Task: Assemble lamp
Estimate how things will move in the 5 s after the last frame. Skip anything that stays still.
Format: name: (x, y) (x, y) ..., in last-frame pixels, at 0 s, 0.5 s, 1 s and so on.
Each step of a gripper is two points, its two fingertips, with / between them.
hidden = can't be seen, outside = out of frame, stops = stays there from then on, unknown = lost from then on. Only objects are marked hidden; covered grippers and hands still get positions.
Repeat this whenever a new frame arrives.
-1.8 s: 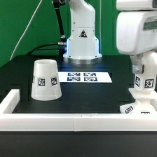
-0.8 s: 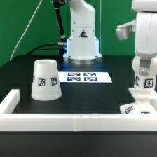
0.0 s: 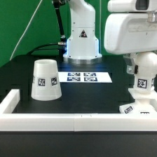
gripper: (135, 73)/(153, 69) (132, 72)/(156, 71) (131, 71)/outside (133, 69)/outside (139, 68)/outside (140, 68)/outside (135, 69)/outside (132, 69)/outside (132, 70)/outside (140, 72)/(153, 66) (148, 74)/(146, 67)

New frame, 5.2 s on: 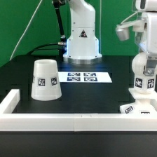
gripper: (149, 74)/(143, 67) (147, 73)/(143, 67) (139, 73)/(147, 68) (137, 72)/(155, 69) (134, 71)/outside (133, 70)/outside (133, 69)/outside (138, 68)/outside (144, 67)/outside (139, 68)/outside (133, 70)/outside

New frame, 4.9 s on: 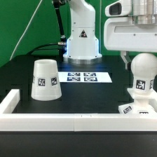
white lamp bulb: (144, 73) (144, 73) (144, 73) (144, 73) (144, 73) (143, 73) (140, 73) (140, 73) (139, 72) (139, 72) (139, 71)
white lamp base: (141, 106) (141, 106) (141, 106) (141, 106) (141, 106) (140, 106) (137, 106) (136, 106) (136, 106) stops
gripper: (133, 70)/outside (130, 72)/outside (130, 74)/(155, 69) (138, 75)/(150, 69) (146, 74)/(145, 67) (145, 73)/(141, 68) (138, 73)/(140, 68) (131, 72)/(147, 69) (129, 71)/(151, 69) (127, 69)/(154, 70) (124, 69)/(156, 71)

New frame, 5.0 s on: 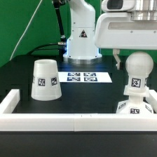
white lamp shade: (46, 80) (46, 80) (46, 80) (46, 80) (46, 80) (46, 80) (46, 80) (46, 80) (48, 79) (47, 78) (71, 76)
gripper: (124, 69)/(156, 71) (123, 63)/(153, 64) (102, 62)/(130, 62) (76, 62)/(104, 62) (73, 62)/(101, 62) (54, 57)/(79, 57) (47, 61)/(72, 62) (47, 69)/(71, 69) (56, 69)/(63, 69) (59, 69)/(60, 69) (79, 66)/(80, 66)

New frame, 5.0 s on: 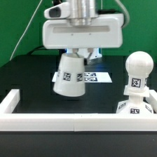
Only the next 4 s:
white lamp shade: (71, 76) (91, 62) (93, 53) (114, 31) (132, 30) (140, 48) (138, 63) (129, 71) (124, 74)
white lamp base: (135, 105) (135, 105) (135, 105) (135, 105) (135, 105) (135, 105) (135, 105) (127, 104) (122, 104)
gripper: (79, 66)/(80, 66) (105, 45)/(107, 45) (106, 40)/(108, 40) (123, 14)/(125, 14) (150, 10)/(152, 10) (156, 34)/outside (154, 51)/(156, 51) (150, 53)/(153, 53) (131, 44)/outside

